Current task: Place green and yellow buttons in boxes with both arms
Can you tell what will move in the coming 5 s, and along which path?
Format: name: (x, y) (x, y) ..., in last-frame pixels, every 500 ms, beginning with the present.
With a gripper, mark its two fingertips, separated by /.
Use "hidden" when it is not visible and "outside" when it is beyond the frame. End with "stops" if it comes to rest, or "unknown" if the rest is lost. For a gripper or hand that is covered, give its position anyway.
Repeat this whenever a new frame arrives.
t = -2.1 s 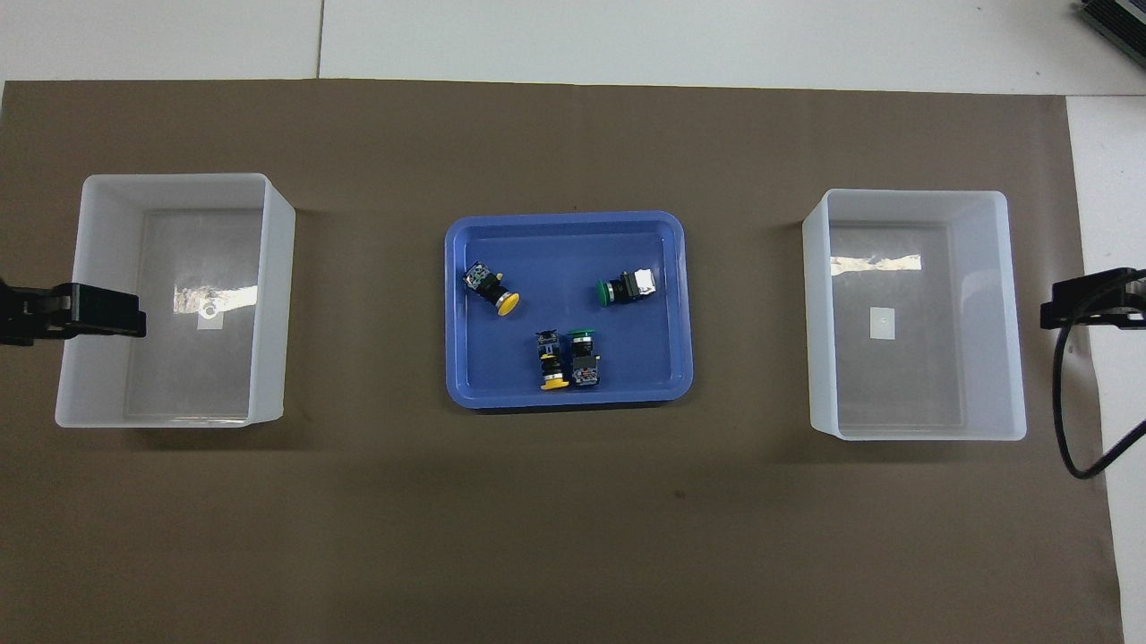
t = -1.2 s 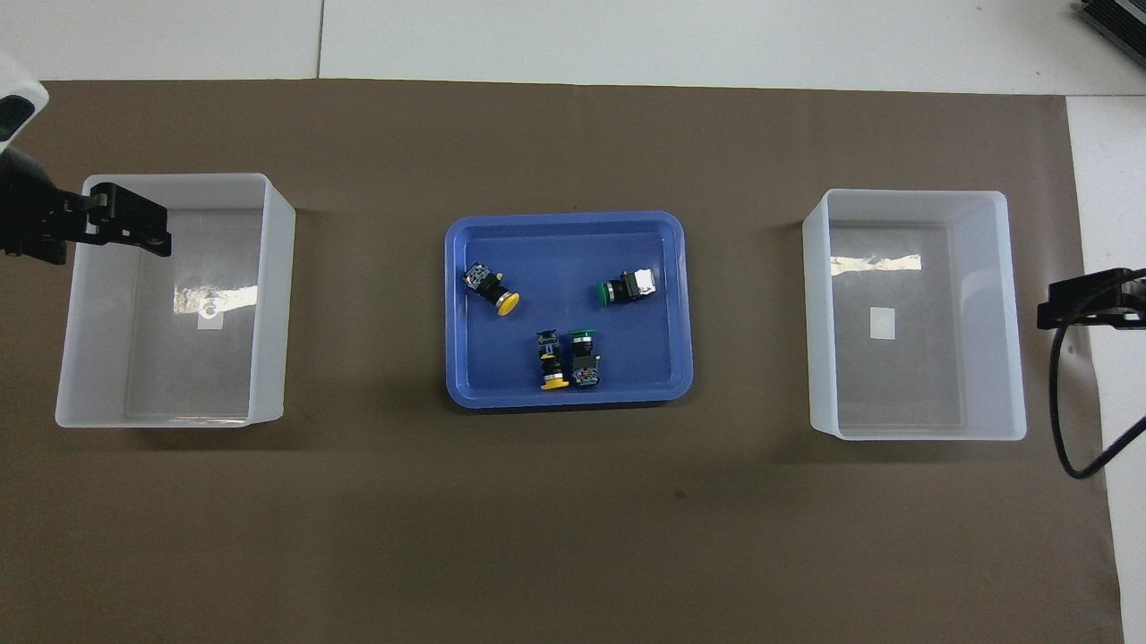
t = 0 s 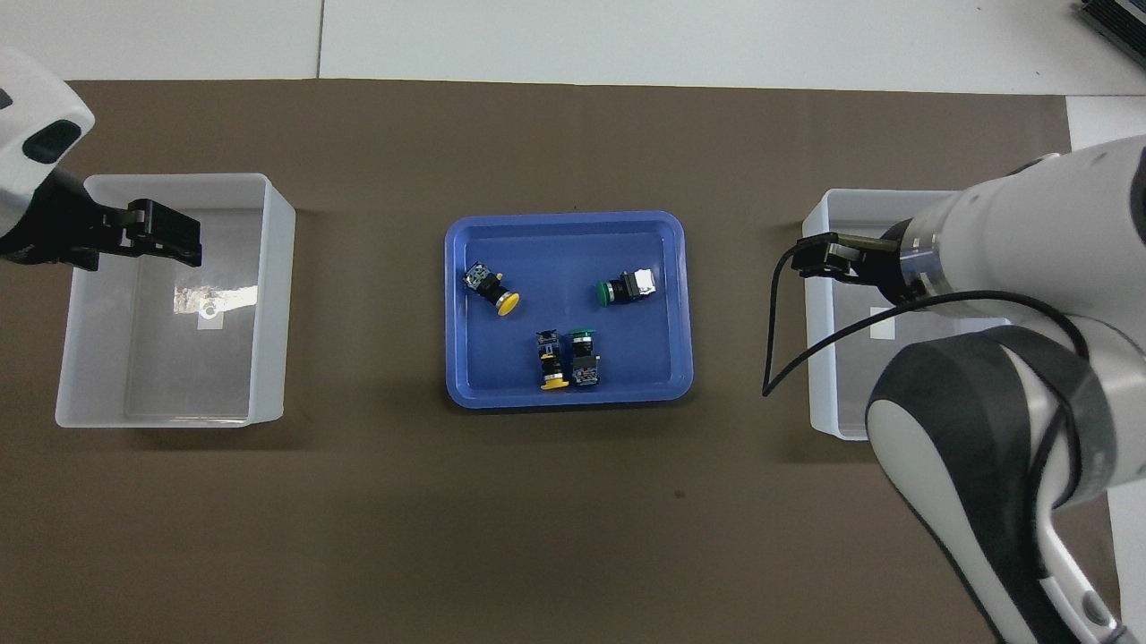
yellow push button: (491, 290) (491, 290) (491, 290) (491, 290) (491, 290) (492, 292) (493, 290) (482, 268) (400, 215) (251, 208) (188, 213)
green push button: (627, 286) (627, 286) (627, 286) (627, 286) (627, 286) (627, 285) (672, 280) (850, 279) (925, 309) (891, 311) (883, 311)
robot's left gripper: (200, 254)/(102, 258) (342, 245)/(254, 263) (476, 230)/(415, 268) (499, 230)/(460, 281) (515, 260)/(483, 312) (512, 270)/(487, 309) (506, 275)/(492, 298) (499, 253)/(487, 272) (401, 199)/(385, 219) (243, 215)/(217, 226) (173, 216)/(146, 220)
robot's right gripper: (868, 278)/(787, 256) (703, 270)/(644, 233) (663, 295)/(616, 252) (649, 303)/(608, 257) (641, 297)/(620, 274) (647, 293)/(624, 269) (784, 270)/(750, 252) (989, 277)/(952, 274) (943, 302)/(911, 301) (918, 306)/(877, 302) (905, 259)/(839, 261)

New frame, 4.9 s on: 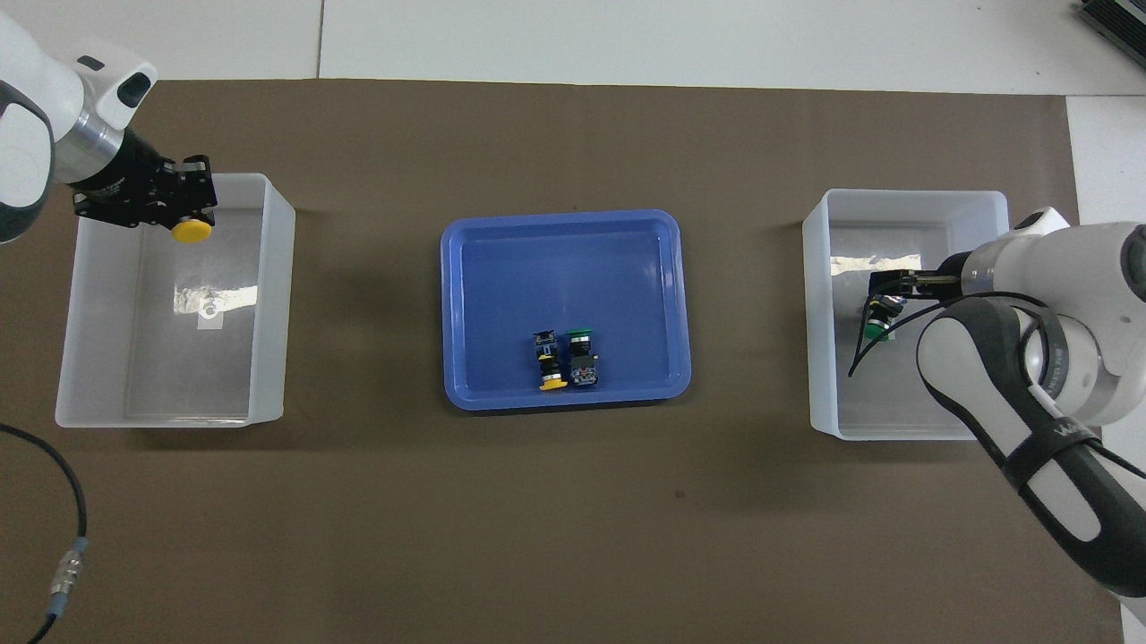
yellow push button: (190, 213) (190, 232) (202, 268) (219, 281) (225, 284) (226, 284) (226, 284) (226, 284) (226, 284) hidden (226, 284)
green push button: (584, 358) (584, 358) (584, 358) (584, 358) (584, 358) (584, 358) (584, 359) (600, 353) (656, 316) (774, 281) (887, 293)
robot's left gripper: (190, 215)/(163, 221) (176, 246)/(151, 249) (219, 280)/(196, 279) (234, 291)/(212, 290) (240, 290)/(204, 288) (203, 256)/(153, 255) (258, 235)/(212, 239) (305, 234)/(260, 241) (411, 240)/(368, 249) (518, 288)/(470, 293) (559, 334)/(499, 336)
robot's right gripper: (929, 270)/(865, 269) (799, 262)/(732, 267) (669, 294)/(605, 298) (614, 319)/(553, 326) (615, 326)/(560, 336) (626, 322)/(574, 331) (622, 342)/(571, 352) (613, 342)/(588, 346) (732, 282)/(704, 280) (907, 266)/(879, 266) (905, 287)/(880, 287)

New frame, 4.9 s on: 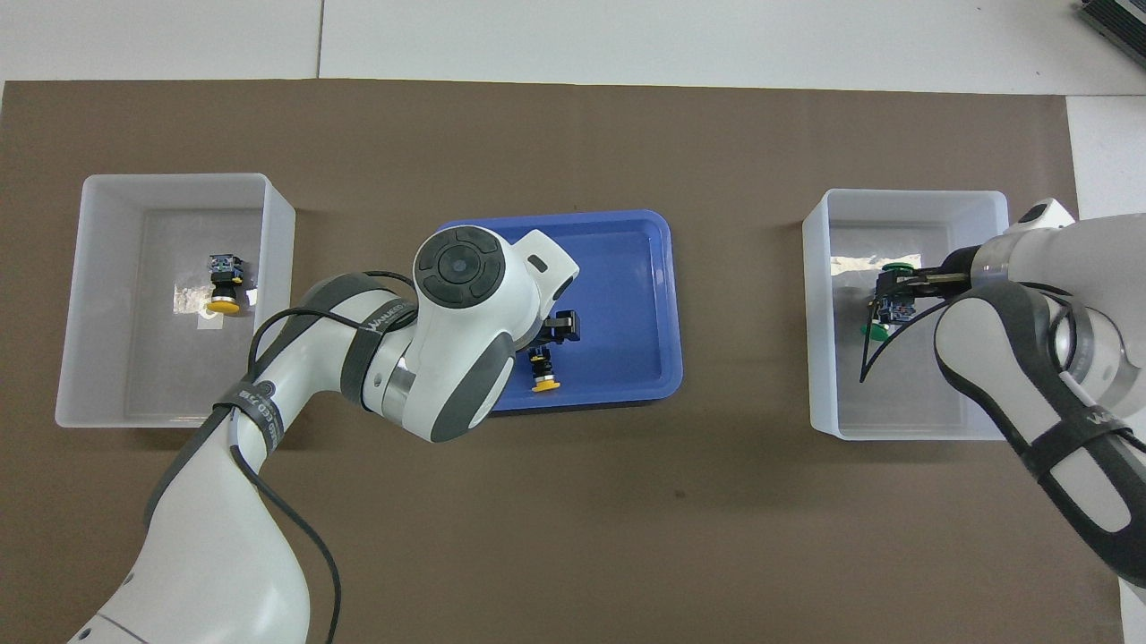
yellow push button: (539, 361) (539, 361) (543, 361) (543, 361) (536, 350) (503, 289) (413, 253) (301, 246) (178, 257) (155, 274) (155, 305)
green push button: (894, 293) (838, 286) stops
robot's left gripper: (557, 332)/(497, 334) (570, 349)/(513, 350) (568, 361)/(522, 361) (556, 361)/(535, 361) (557, 340)/(535, 341) (517, 274)/(494, 277) (432, 249)/(408, 254) (285, 245)/(260, 247) (173, 264)/(148, 263) (173, 296)/(150, 296) (173, 315)/(150, 315)
robot's right gripper: (907, 286)/(882, 286) (932, 278)/(872, 278) (1022, 253)/(945, 252) (1117, 283)/(1022, 275) outside/(1073, 309) outside/(1067, 311) outside/(1063, 312) outside/(1061, 312) outside/(1056, 314) stops

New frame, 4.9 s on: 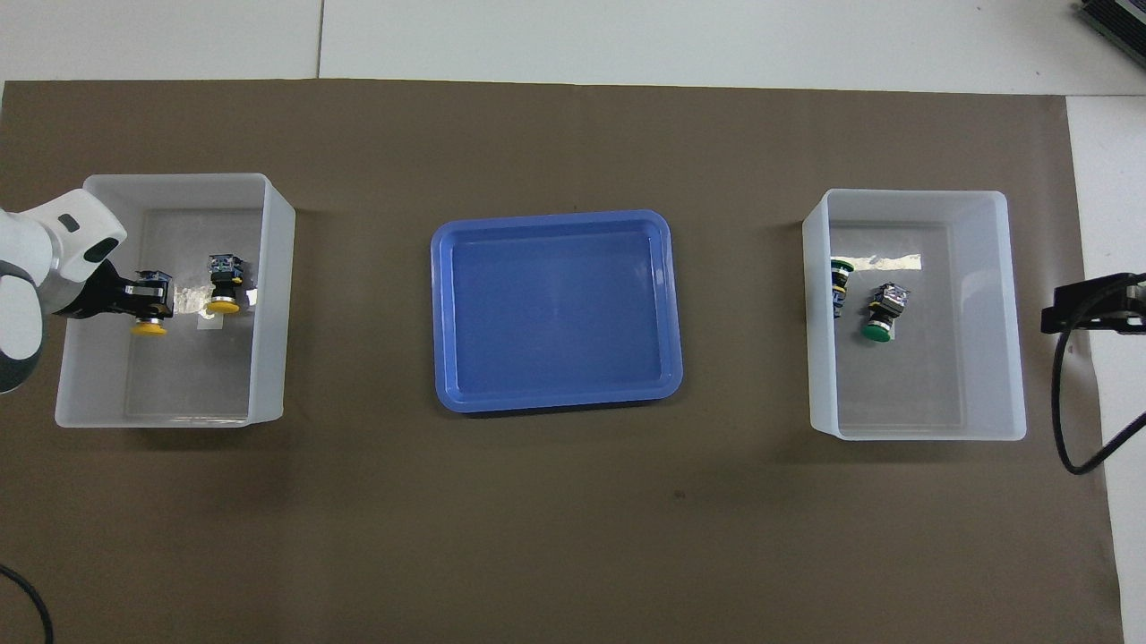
yellow push button: (152, 302) (161, 313) (179, 318) stops
robot's left gripper: (168, 312)/(145, 312) (185, 318)/(163, 319) (196, 318)/(165, 318) (173, 281)/(114, 280) (204, 259)/(134, 256) (247, 281)/(176, 276) (234, 316)/(161, 311) (176, 318)/(83, 309) (187, 307)/(91, 300) (160, 292)/(57, 285) (151, 281)/(44, 274)

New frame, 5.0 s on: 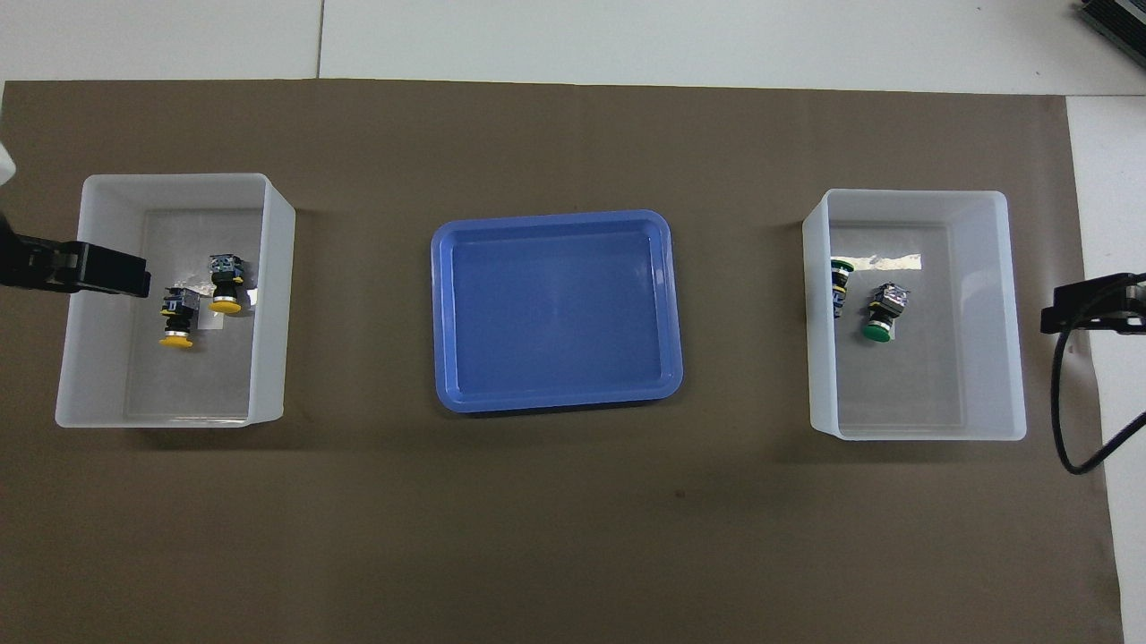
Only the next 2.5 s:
robot's left gripper: (151, 281)/(45, 274) (162, 291)/(58, 284) (163, 298)/(60, 291) stops

